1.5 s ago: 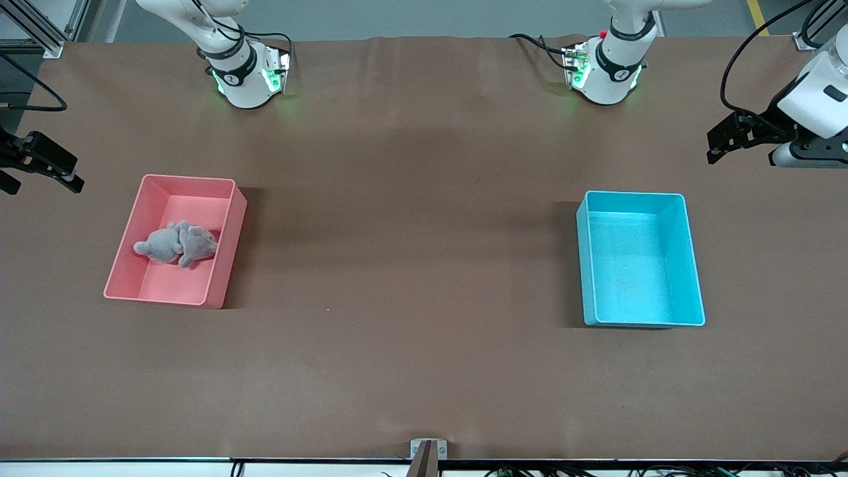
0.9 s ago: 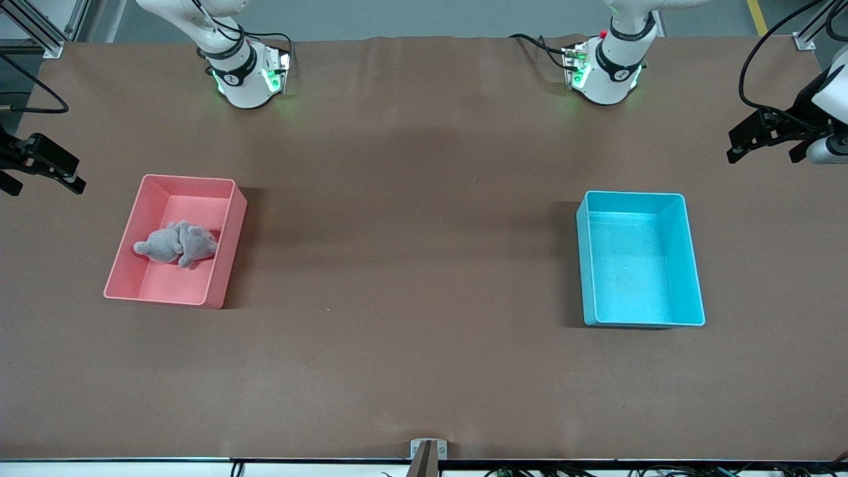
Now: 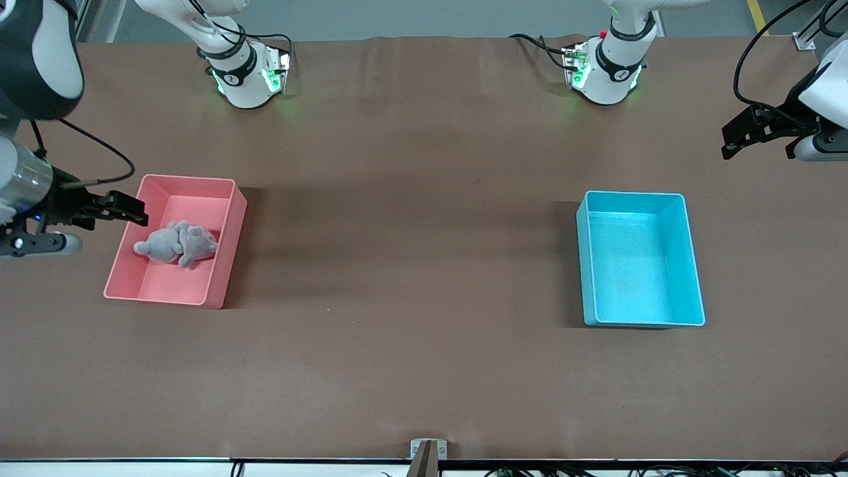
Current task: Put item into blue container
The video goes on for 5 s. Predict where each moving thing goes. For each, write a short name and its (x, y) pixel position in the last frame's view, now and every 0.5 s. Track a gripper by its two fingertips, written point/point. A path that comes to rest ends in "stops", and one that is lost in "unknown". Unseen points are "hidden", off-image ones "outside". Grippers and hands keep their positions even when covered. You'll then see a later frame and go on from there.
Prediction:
gray plush toy: (195, 244) (195, 244) (195, 244) (195, 244) (195, 244) (195, 244) (185, 246) (224, 238) (331, 221) (437, 204) (452, 210)
robot's left gripper: (726, 156)/(784, 155) (727, 160)/(785, 159) (730, 163)/(788, 162) (732, 164)/(791, 162) (737, 164)/(796, 162) (738, 163)/(797, 161) (737, 163)/(796, 161) (737, 164)/(796, 162) (734, 165)/(792, 163) (708, 184)/(762, 183) (663, 213)/(711, 214)
robot's right gripper: (95, 224)/(144, 221) (136, 238)/(178, 237) (164, 243)/(200, 242) (170, 240)/(205, 239) (175, 236)/(209, 235) (188, 235)/(209, 234) (190, 239)/(199, 239) (181, 224)/(193, 224) (346, 186)/(357, 188) (442, 190)/(451, 193) (462, 201)/(470, 203)

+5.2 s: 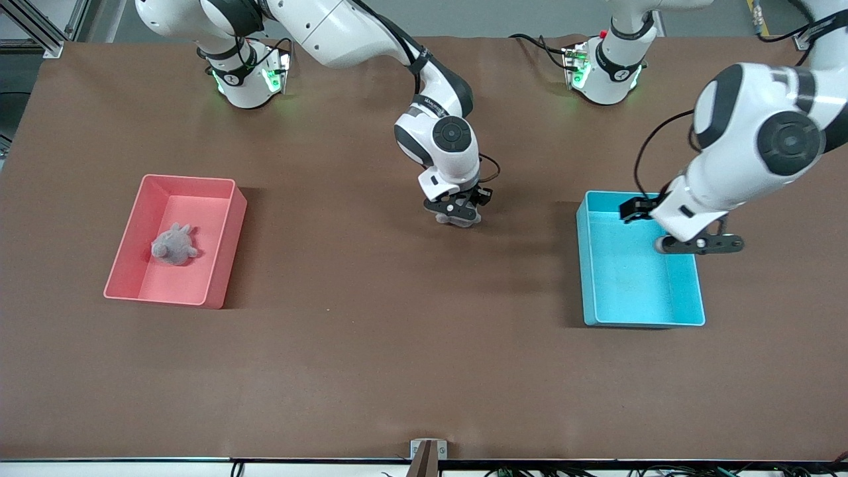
gray plush toy: (458, 213) (466, 212) (470, 210) (474, 209) (478, 207) (478, 207) (478, 207) (537, 224) (614, 246) (673, 261) (656, 279)
gray plush toy: (174, 245) (174, 245) (174, 245) (174, 245) (174, 245) (174, 245) (174, 245) (176, 244) (178, 242) (178, 239) (168, 218)
robot's left gripper: (625, 220)/(670, 219) (568, 217)/(609, 214) (504, 213)/(542, 205) (464, 214)/(495, 199) (470, 212)/(496, 192) (472, 212)/(491, 195) (475, 210)/(484, 201) (486, 232)/(493, 225) (586, 262)/(592, 257) (678, 265)/(685, 261) (675, 276)/(704, 258)
robot's right gripper: (459, 200)/(475, 204) (433, 186)/(469, 195) (307, 191)/(350, 198) (194, 229)/(239, 227) (126, 256)/(166, 252) (139, 262)/(175, 260) (144, 258)/(178, 256) (151, 256)/(184, 253) (168, 252)/(181, 251) (172, 250)/(179, 249) (151, 233)/(159, 231)

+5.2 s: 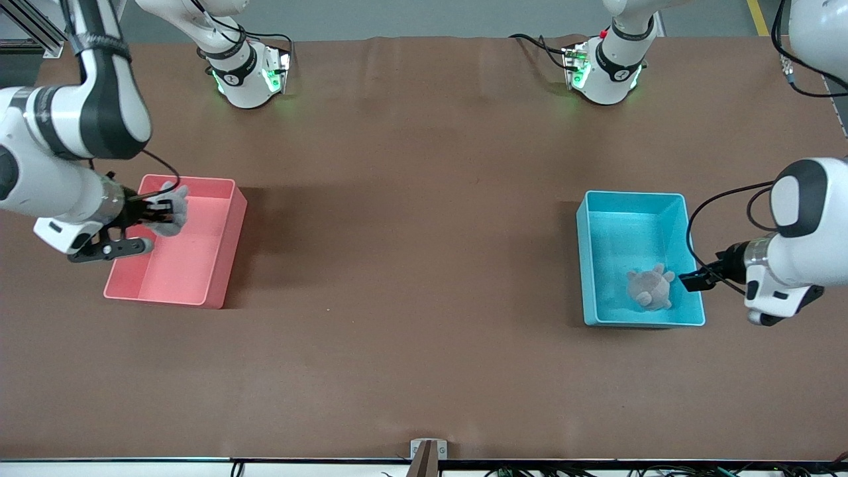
gray plush toy: (164, 211) (300, 186) hidden (454, 200) (457, 201) (456, 199) (456, 199) (456, 199) (456, 199) (456, 199) (462, 205)
robot's left gripper: (684, 279)/(718, 258) (736, 274)/(776, 252) (685, 253)/(729, 236) (552, 272)/(589, 259) (503, 274)/(535, 261) (502, 271)/(533, 255) (481, 255)/(509, 235) (452, 232)/(475, 207) (448, 223)/(468, 196) (450, 215)/(469, 188) (453, 207)/(461, 196)
robot's right gripper: (161, 221)/(169, 219) (293, 187)/(302, 188) (417, 185)/(424, 187) (451, 203)/(457, 205) (446, 206)/(463, 210) (426, 193)/(460, 202) (342, 163)/(385, 172) (225, 173)/(270, 175) (138, 196)/(183, 192) (82, 200)/(133, 196) (40, 196)/(98, 191)

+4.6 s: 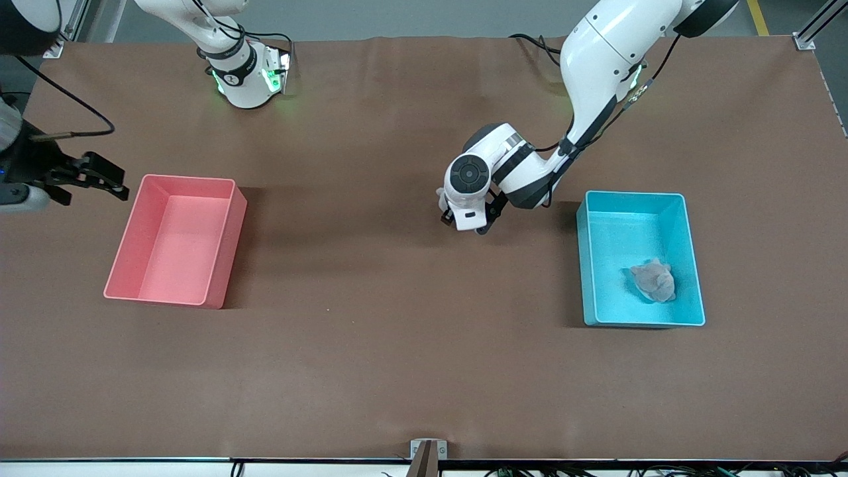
gray plush toy: (456, 199) (463, 206) (471, 214) (512, 227) (596, 244) (635, 251) (626, 260) (616, 269) stops
robot's left gripper: (451, 215)/(468, 188) (454, 206)/(460, 197) (455, 209)/(461, 202) (507, 243)/(512, 237) (601, 257)/(608, 253) (642, 259)/(653, 253) (652, 285)/(689, 268) (694, 287)/(740, 278) (730, 259)/(784, 247) (766, 222)/(819, 206) (763, 201)/(820, 187)
robot's right gripper: (73, 200)/(126, 195) (38, 196)/(97, 191) (37, 196)/(96, 192) (38, 196)/(96, 192) (27, 195)/(87, 191) stops

